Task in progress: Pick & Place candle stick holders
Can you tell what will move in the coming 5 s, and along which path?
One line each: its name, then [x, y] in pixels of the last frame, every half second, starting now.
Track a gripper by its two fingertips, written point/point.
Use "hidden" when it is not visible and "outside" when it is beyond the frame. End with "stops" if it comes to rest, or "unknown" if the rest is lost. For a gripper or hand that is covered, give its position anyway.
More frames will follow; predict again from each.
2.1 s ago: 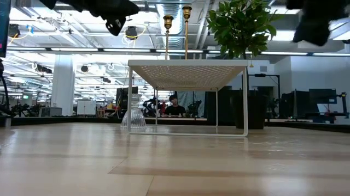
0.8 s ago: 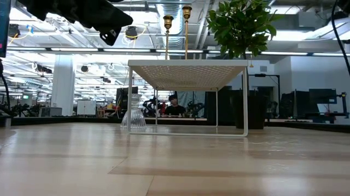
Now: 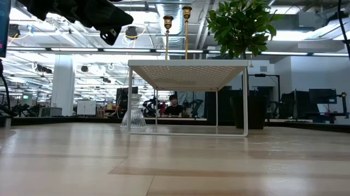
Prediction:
brass candlestick holder: hidden hidden hidden hidden hidden [347, 75] [265, 35] [226, 34] [207, 44] stops
robot's right gripper: outside outside outside outside outside outside outside [214, 22]/[214, 22] [205, 49]/[205, 49] stops

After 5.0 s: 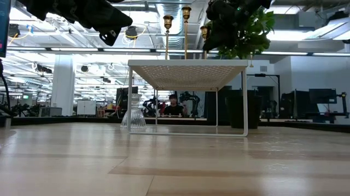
robot's left gripper: [129, 21]/[129, 21] [129, 22]/[129, 22] [129, 23]/[129, 23] [128, 24]/[128, 23] [119, 58]/[119, 58] [113, 66]/[113, 66] [120, 63]/[120, 63] [129, 68]/[129, 68] [128, 87]/[130, 86] [126, 98]/[131, 94] [129, 104]/[135, 100]
robot's right gripper: [204, 49]/[205, 49] [205, 39]/[206, 43] outside/[219, 5] outside [256, 34]/[256, 34] [255, 44]/[255, 44] [254, 38]/[254, 38] [253, 43]/[253, 43] [253, 44]/[253, 44] [255, 46]/[255, 46] [255, 46]/[255, 46]

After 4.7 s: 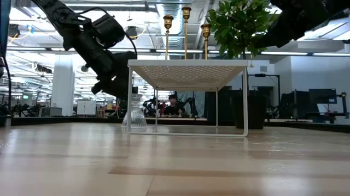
ribbed glass candle holder: [135, 113] [135, 113] [121, 112] [109, 101] [98, 82] [134, 50] [158, 43] [164, 43] [163, 45] [164, 47] [165, 48]
robot's left gripper: [128, 100]/[133, 96] [129, 104]/[133, 101] [125, 105]/[125, 104] [108, 82]/[108, 82] [98, 64]/[98, 64] [126, 26]/[126, 26] [159, 16]/[159, 16] [161, 23]/[161, 22] [160, 28]/[161, 27] [161, 34]/[163, 30] [158, 3]/outside

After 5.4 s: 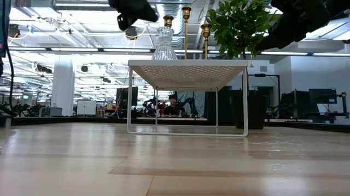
ribbed glass candle holder: hidden hidden hidden hidden hidden hidden hidden [54, 109] [81, 109] [95, 109] [96, 109]
robot's left gripper: [154, 19]/[154, 19] [158, 34]/[158, 34] [165, 40]/[165, 40] [172, 41]/[172, 41] [132, 2]/[132, 2] [40, 53]/[40, 53] outside outside [77, 101]/[76, 101] [45, 105]/[44, 105] [54, 138]/[54, 138]
robot's right gripper: [256, 49]/[256, 49] [256, 49]/[256, 49] [256, 48]/[256, 48] [256, 48]/[256, 48] [256, 48]/[256, 48] [253, 44]/[253, 44] [250, 45]/[250, 45] [246, 54]/[246, 54] [245, 51]/[245, 51] stops

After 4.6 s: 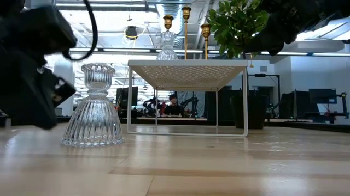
ribbed glass candle holder: [95, 109] [97, 109] [115, 110] [116, 110] [136, 110] [170, 111] [204, 111] [229, 112] [251, 113] [256, 113] [256, 113]
robot's left gripper: [48, 123]/[48, 123] [61, 136]/[61, 136] [113, 104]/[113, 104] [74, 105]/[74, 105] [75, 68]/[75, 68] [107, 86]/[107, 86] [168, 86]/[168, 86] [223, 83]/[223, 83] [173, 70]/[173, 70] [102, 42]/[102, 42] [96, 24]/[96, 24]
robot's right gripper: [245, 50]/[245, 50] [245, 50]/[245, 50] [245, 50]/[245, 50] [245, 50]/[245, 50] [245, 50]/[245, 50] [245, 50]/[245, 50] [244, 50]/[244, 50] [244, 49]/[244, 49] [245, 50]/[245, 50] [245, 48]/[245, 48] [255, 51]/[255, 51]

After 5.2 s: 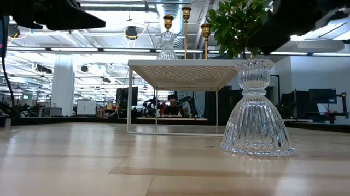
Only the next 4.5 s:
ribbed glass candle holder: [256, 113] [256, 113] [256, 113] [257, 113] [261, 112] [270, 111] [280, 108] [278, 109] [274, 111] [270, 113]
robot's left gripper: [103, 22]/[103, 22] [101, 29]/[101, 29] stops
robot's right gripper: [250, 46]/[250, 46] [251, 59]/[251, 59] [280, 59]/[260, 70] [271, 84]/[259, 88] [266, 93]/[265, 93] [272, 75]/[272, 75] [270, 67]/[270, 67] [265, 73]/[265, 73] [268, 72]/[268, 72] [275, 74]/[269, 78]

